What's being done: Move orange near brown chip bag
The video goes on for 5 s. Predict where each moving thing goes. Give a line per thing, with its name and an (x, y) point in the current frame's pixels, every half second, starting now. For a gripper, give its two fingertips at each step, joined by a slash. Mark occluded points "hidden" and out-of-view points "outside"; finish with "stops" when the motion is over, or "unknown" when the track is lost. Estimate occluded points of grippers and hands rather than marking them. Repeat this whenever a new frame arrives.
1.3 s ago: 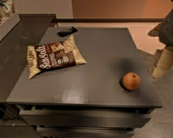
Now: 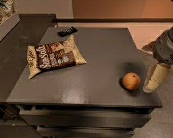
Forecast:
orange: (131, 81) (131, 81) (131, 81) (131, 81) (128, 80) (122, 75) (110, 66) (103, 61) (98, 59) (94, 58) (92, 58)
robot gripper: (147, 91)/(143, 49) (142, 94)/(137, 56) (137, 96)/(132, 63) (131, 96)/(127, 71) (126, 90)/(123, 73) (119, 84)/(117, 68) (108, 75)/(107, 60) (100, 69)/(100, 55) (95, 67)/(96, 53) (92, 66)/(93, 53) (90, 65)/(91, 52)

